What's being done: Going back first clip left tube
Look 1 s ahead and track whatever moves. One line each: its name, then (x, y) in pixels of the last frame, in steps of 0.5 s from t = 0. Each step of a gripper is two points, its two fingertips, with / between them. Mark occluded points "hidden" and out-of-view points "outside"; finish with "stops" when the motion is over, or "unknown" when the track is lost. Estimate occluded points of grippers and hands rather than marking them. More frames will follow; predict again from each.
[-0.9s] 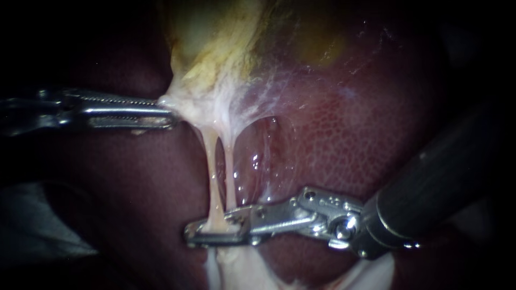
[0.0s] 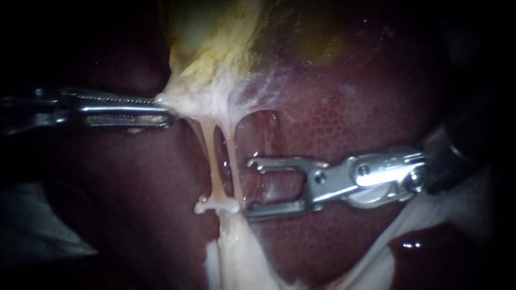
right gripper: (248, 164)/(244, 213) (306, 154)/(305, 208) (323, 146)/(323, 197)

